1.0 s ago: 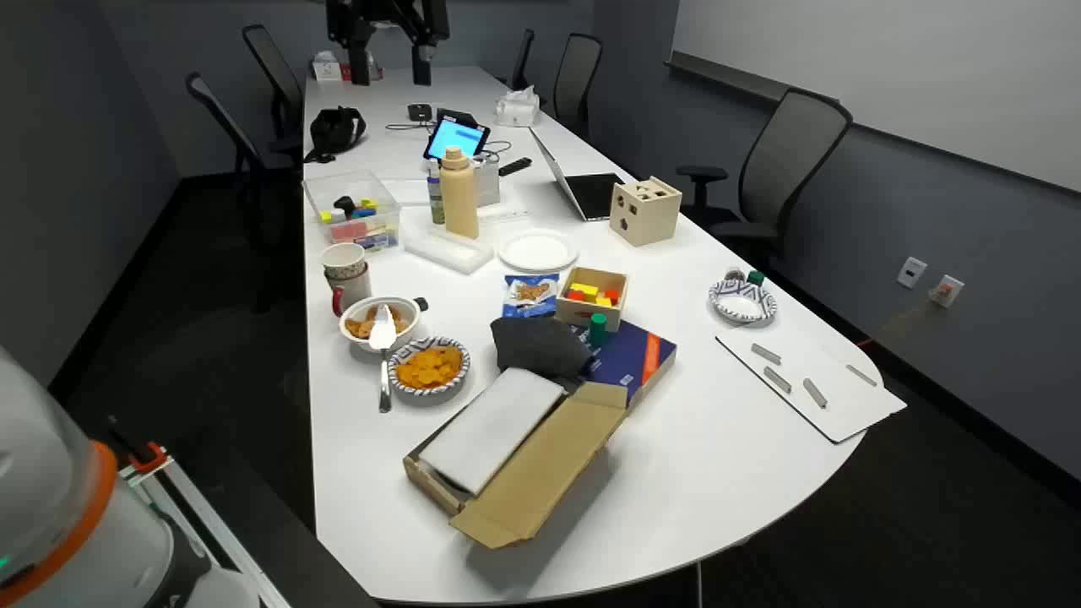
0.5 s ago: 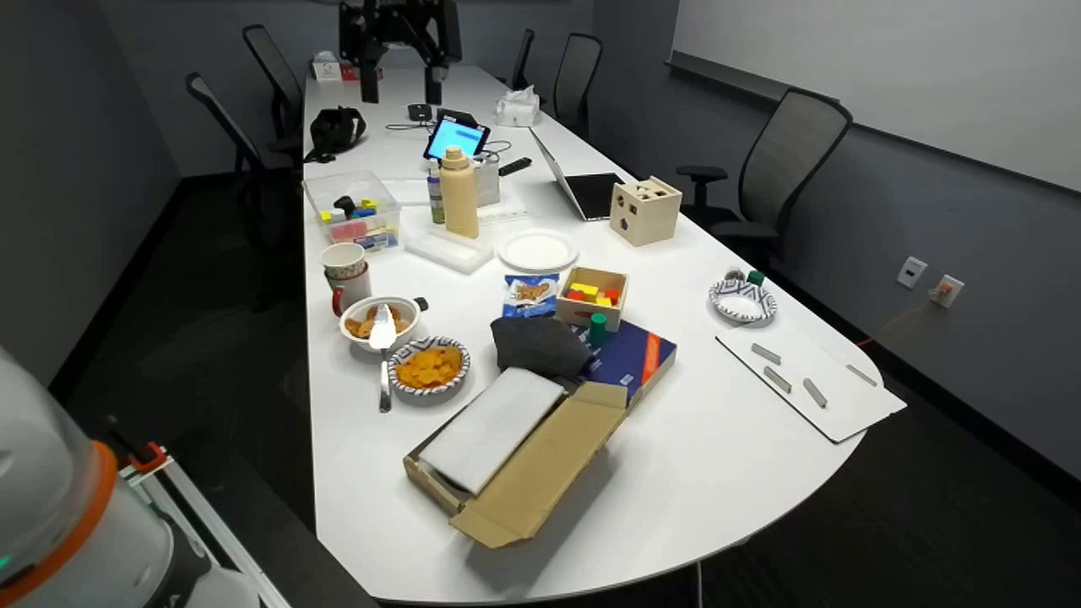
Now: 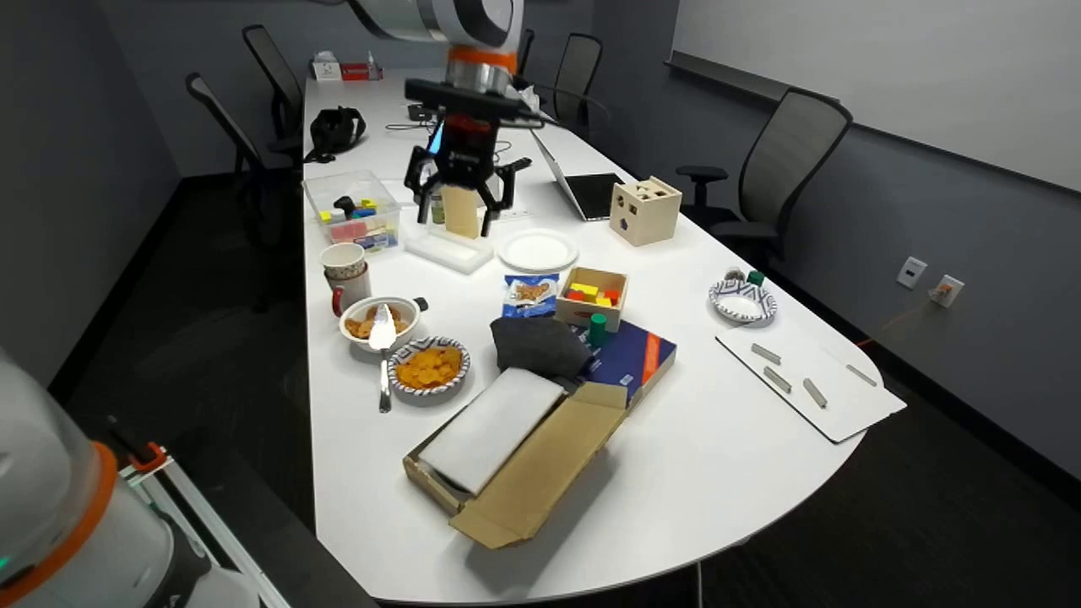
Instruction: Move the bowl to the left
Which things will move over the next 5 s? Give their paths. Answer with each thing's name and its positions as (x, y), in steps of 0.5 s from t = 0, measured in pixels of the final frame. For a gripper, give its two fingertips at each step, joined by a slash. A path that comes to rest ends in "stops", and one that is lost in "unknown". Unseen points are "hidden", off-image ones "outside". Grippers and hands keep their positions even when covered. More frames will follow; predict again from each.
gripper: (485, 238)/(427, 226) (499, 318)/(449, 306) (490, 348)/(444, 337) (463, 383)/(416, 373) (478, 386)/(431, 377) (466, 397)/(440, 392) (472, 393)/(439, 386) (476, 387)/(431, 377) (472, 391)/(428, 381) (463, 388)/(444, 383) (454, 377)/(450, 376)

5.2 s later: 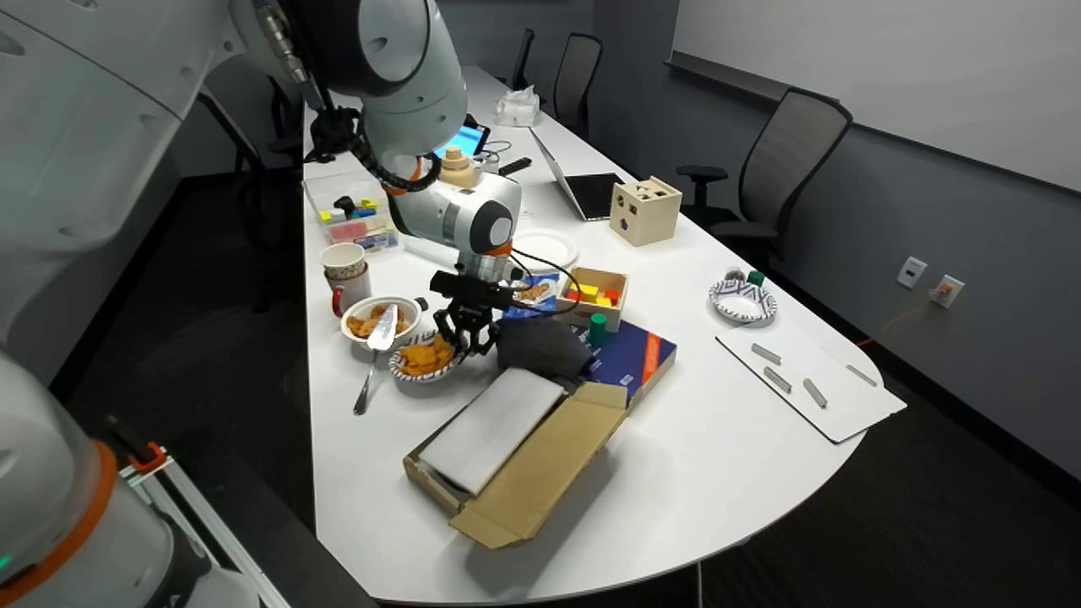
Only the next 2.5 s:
patterned paper bowl of chips: (427, 356) (451, 347) (456, 328) (453, 311) (448, 301) (446, 299)
gripper: (461, 366)/(457, 365) (484, 354)/(480, 353) (488, 337)/(485, 336) (481, 323)/(478, 321) (472, 313)/(470, 312) (475, 314)/(461, 303)

